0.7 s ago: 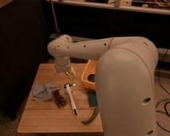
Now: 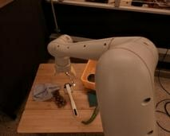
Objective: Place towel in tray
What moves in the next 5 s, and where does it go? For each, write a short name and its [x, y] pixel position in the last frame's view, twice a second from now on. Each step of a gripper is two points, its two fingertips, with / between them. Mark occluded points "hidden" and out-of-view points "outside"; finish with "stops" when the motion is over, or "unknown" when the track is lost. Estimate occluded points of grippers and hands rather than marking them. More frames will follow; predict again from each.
gray-blue towel: [45, 92] [45, 92] [45, 92] [45, 92] [45, 92] [45, 92] [45, 92] [45, 92] [44, 93] [44, 92] [49, 81]
robot's right gripper: [55, 77]/[73, 76] [55, 77]/[73, 76] [55, 77]/[73, 76] [51, 75]/[70, 73] [37, 78]/[55, 73] [35, 87]/[52, 80] [33, 90]/[50, 83] [34, 94]/[50, 87] [39, 95]/[47, 91] [45, 89]/[46, 89] [50, 79]/[51, 79]

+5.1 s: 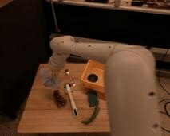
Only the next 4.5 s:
gray-blue towel: [50, 79] [66, 65] [86, 55] [105, 51] [105, 60] [105, 69] [107, 72] [109, 75] [109, 77] [108, 78]
robot's right gripper: [52, 77]/[53, 76] [67, 63]/[68, 63] [93, 53]/[94, 53] [108, 48]/[109, 48] [107, 52]/[108, 52] [107, 68]/[108, 68] [109, 78]/[110, 79] [109, 75]/[115, 81] [109, 72]/[116, 80] [109, 72]/[116, 80]

